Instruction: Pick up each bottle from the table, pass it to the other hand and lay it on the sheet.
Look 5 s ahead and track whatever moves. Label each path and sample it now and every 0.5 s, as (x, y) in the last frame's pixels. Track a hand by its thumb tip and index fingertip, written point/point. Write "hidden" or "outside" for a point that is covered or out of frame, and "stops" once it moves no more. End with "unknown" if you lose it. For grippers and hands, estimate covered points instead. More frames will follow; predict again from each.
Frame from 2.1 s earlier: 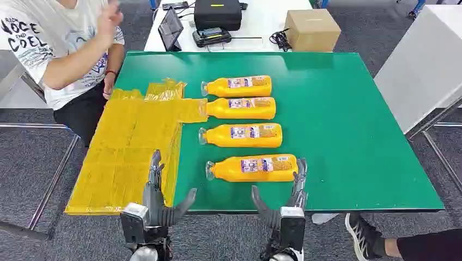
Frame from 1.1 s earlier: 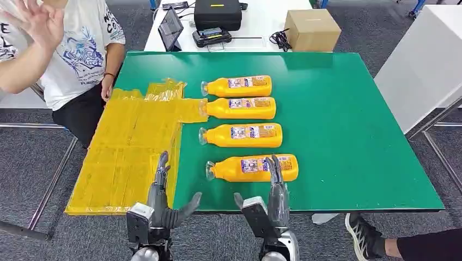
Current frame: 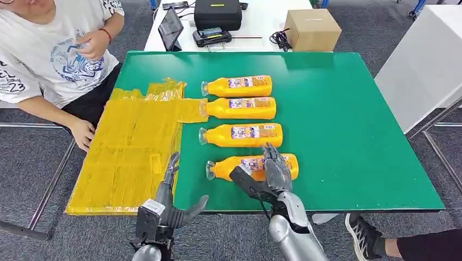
orange detergent bottle: (255, 168) (255, 167) (257, 163) (259, 159) (261, 155) (262, 156) (262, 156) (262, 156) (262, 157) (261, 161) (260, 163)
orange detergent bottle: (243, 136) (243, 136) (246, 133) (249, 131) (251, 129) stops
right robot hand: (243, 179)/(263, 146) (243, 177)/(262, 143) (252, 174)/(264, 139) (260, 171)/(266, 134) (269, 168)/(268, 130) (273, 169)/(269, 129) (278, 169)/(270, 129) (278, 169)/(271, 129) (277, 171)/(270, 132) (274, 180)/(264, 145) (273, 182)/(262, 147)
human hand on the right: (77, 41)/(79, 52) (89, 50)/(91, 60) (91, 52)/(94, 61) (94, 54)/(98, 63) (97, 56)/(101, 64) (97, 57)/(101, 65) (97, 58)/(101, 65) (96, 58)/(100, 66) (96, 61)/(100, 69) (96, 78)/(100, 85) (106, 83)/(108, 91)

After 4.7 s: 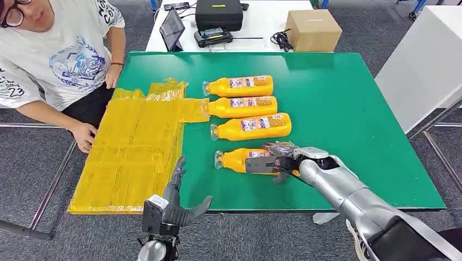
orange detergent bottle: (261, 161) (258, 164) (257, 162) (229, 157) (249, 137) (242, 147) (225, 165) (197, 175) (185, 184) (178, 188) (176, 189)
left robot hand: (211, 196)/(184, 156) (212, 196)/(185, 156) (210, 196)/(184, 157) (209, 195)/(182, 155) (210, 195)/(181, 154) (216, 200)/(190, 157) (224, 207)/(202, 162) (210, 203)/(188, 166) (198, 204)/(181, 160) (192, 198)/(177, 162) (192, 194)/(177, 165)
right robot hand: (274, 181)/(263, 146) (272, 183)/(261, 148) (269, 180)/(260, 148) (241, 178)/(238, 143) (242, 159)/(262, 125) (233, 170)/(257, 137) (219, 189)/(241, 158) (196, 200)/(209, 164) (185, 207)/(195, 171) (179, 212)/(187, 174) (178, 212)/(184, 174)

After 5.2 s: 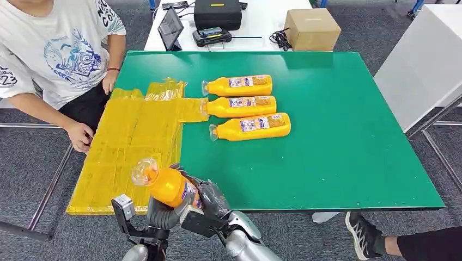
orange detergent bottle: (175, 189) (174, 179) (152, 146) (149, 137) (141, 145) (133, 153) (129, 157) stops
orange detergent bottle: (253, 127) (253, 127) (253, 127) (254, 128) (255, 136) (256, 144) (258, 157) (260, 177) stops
left robot hand: (192, 193)/(177, 165) (190, 178)/(176, 152) (173, 143)/(161, 123) (169, 153)/(169, 114) (162, 158)/(162, 123) (154, 163)/(154, 131) (152, 166)/(151, 136) (157, 167)/(153, 136) (121, 137)/(96, 109) (95, 146)/(50, 122) (128, 165)/(78, 141)
right robot hand: (178, 212)/(183, 174) (190, 209)/(205, 162) (227, 184)/(247, 131) (249, 181)/(259, 123) (245, 181)/(250, 123) (241, 182)/(241, 124) (238, 181)/(235, 125) (235, 180)/(231, 127) (207, 183)/(221, 130) (217, 193)/(233, 147) (254, 198)/(273, 162)
human hand on the right: (104, 87)/(107, 94) (105, 87)/(108, 94) (105, 87)/(108, 94) (113, 91)/(116, 99) (154, 112)/(156, 123) (194, 134)/(196, 148) (219, 149)/(220, 164) (218, 156)/(219, 170) (188, 108)/(185, 121) (158, 89)/(153, 99) (30, 25)/(24, 4)

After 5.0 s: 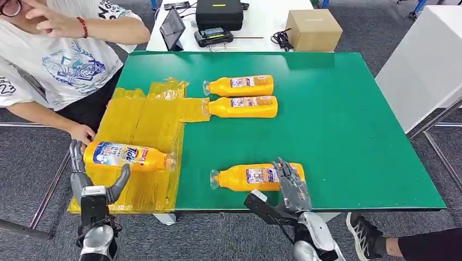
orange detergent bottle: (128, 157) (128, 157) (128, 157) (128, 157) (130, 150) (127, 140) stops
orange detergent bottle: (261, 177) (269, 177) (265, 166) (264, 155) (264, 148) (258, 149) (254, 159) (249, 163) (248, 161) (248, 159) (249, 158)
left robot hand: (128, 165)/(78, 141) (135, 174)/(90, 148) (152, 172)/(113, 143) (161, 174)/(125, 143) (166, 173)/(133, 142) (169, 174)/(136, 142) (172, 175)/(141, 143) (174, 178)/(143, 144) (173, 180)/(144, 146) stops
right robot hand: (254, 198)/(273, 162) (263, 196)/(280, 162) (258, 167)/(276, 136) (255, 165)/(266, 132) (269, 174)/(271, 136) (266, 182)/(269, 141) (259, 177)/(267, 136) (248, 162)/(265, 122) (250, 155)/(269, 118) (253, 152)/(270, 118) (259, 156)/(270, 121)
human hand on the right: (30, 25)/(24, 4) (58, 72)/(49, 71) (103, 134)/(82, 142) (122, 145)/(96, 155) (131, 142)/(104, 152) (131, 137)/(103, 144) (132, 138)/(103, 145) (148, 139)/(129, 145) (181, 144)/(183, 145) (201, 145)/(213, 145) (199, 138)/(205, 145)

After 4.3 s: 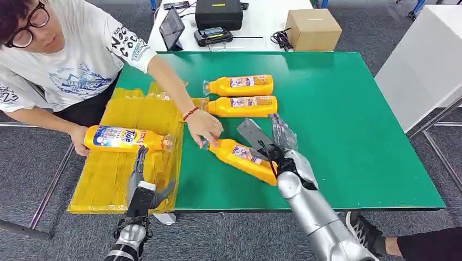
orange detergent bottle: (127, 140) (127, 140) (127, 140) (127, 140) (127, 140) (127, 140) (128, 139) (131, 78) stops
left robot hand: (173, 181)/(145, 146) (174, 181)/(146, 147) (174, 181)/(147, 148) (175, 181)/(148, 148) (180, 180)/(153, 147) (184, 179)/(158, 145) (186, 178)/(160, 146) (189, 177)/(162, 145) stops
right robot hand: (250, 151)/(271, 116) (256, 155)/(270, 120) (262, 158)/(269, 123) (267, 161)/(268, 126) (267, 161)/(265, 125) (266, 160)/(262, 123) (265, 161)/(258, 125) (264, 167)/(256, 130) (262, 176)/(252, 140) (260, 180)/(251, 146) (257, 171)/(250, 140)
human hand on the right: (201, 147)/(216, 145) (200, 141)/(208, 145) (198, 135)/(200, 144) (187, 124)/(183, 138) (140, 98)/(133, 105) (93, 71)/(82, 72) (126, 132)/(95, 136) (135, 75)/(108, 82) (125, 69)/(120, 72) (119, 65)/(127, 67) (118, 62)/(126, 63)

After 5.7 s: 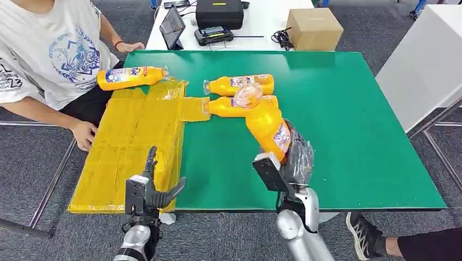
orange detergent bottle: (269, 129) (264, 150) (224, 161) (204, 166) (198, 168) (192, 171) (182, 164) (163, 143) (153, 130) (127, 146) (122, 156)
orange detergent bottle: (240, 108) (240, 108) (240, 108) (240, 108) (240, 108) (240, 108) (243, 111) (250, 120) (256, 151) (258, 164) (258, 166)
left robot hand: (184, 178)/(154, 146) (206, 177)/(185, 138) (216, 181)/(196, 146) (205, 188)/(189, 150) (203, 184)/(191, 151) (204, 176)/(195, 150) (196, 165)/(185, 141) (178, 142)/(165, 120) (171, 145)/(164, 106) (150, 160)/(151, 128) (146, 168)/(146, 137)
right robot hand: (269, 160)/(284, 121) (255, 169)/(280, 141) (225, 189)/(240, 151) (203, 191)/(216, 154) (197, 193)/(209, 155) (190, 194)/(202, 154) (192, 186)/(210, 142) (204, 164)/(242, 118) (232, 164)/(249, 105) (225, 166)/(235, 103) (223, 165)/(232, 103)
human hand on the left: (98, 130)/(95, 141) (94, 133)/(91, 143) (93, 134)/(90, 143) (93, 134)/(90, 143) (93, 134)/(90, 143) (93, 135)/(90, 143) (93, 135)/(90, 145) (93, 137)/(89, 147) (95, 136)/(91, 146) (89, 133)/(81, 150) (92, 138)/(83, 148)
human hand on the right: (123, 50)/(139, 48) (113, 61)/(122, 63) (110, 68)/(115, 71) (110, 68)/(115, 71) (110, 68)/(115, 71) (102, 55)/(106, 59) (125, 59)/(128, 64) (209, 121)/(219, 124) (207, 158)/(220, 159) (208, 170)/(219, 172) (207, 172)/(219, 174)

